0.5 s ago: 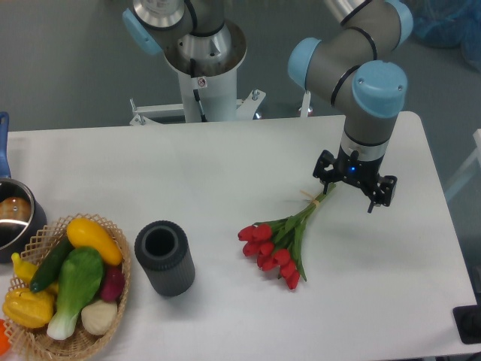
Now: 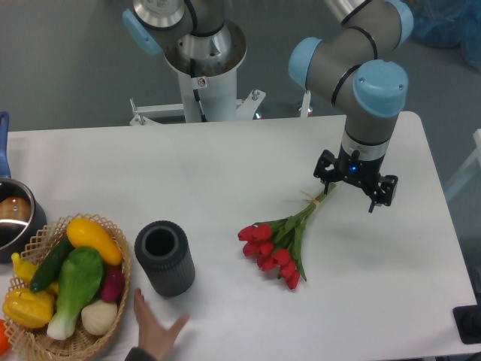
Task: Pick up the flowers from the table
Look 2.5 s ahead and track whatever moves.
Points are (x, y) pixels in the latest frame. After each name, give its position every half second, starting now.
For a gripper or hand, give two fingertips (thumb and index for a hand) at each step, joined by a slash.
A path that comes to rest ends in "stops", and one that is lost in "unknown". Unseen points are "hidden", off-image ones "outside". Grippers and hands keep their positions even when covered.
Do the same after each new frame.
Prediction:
red tulip bouquet: (283, 240) (283, 240) (283, 240) (283, 240) (285, 241) (292, 243)
dark ribbed cylindrical vase: (165, 258) (164, 235) (162, 229) stops
human hand: (187, 316)/(138, 290) (189, 259)/(143, 242) (178, 315)/(153, 290) outside outside outside
gripper: (370, 208)/(329, 191) (368, 209)/(328, 192) (348, 210)/(312, 191) (318, 236)/(285, 215) (307, 237)/(278, 217) (303, 227)/(303, 227)

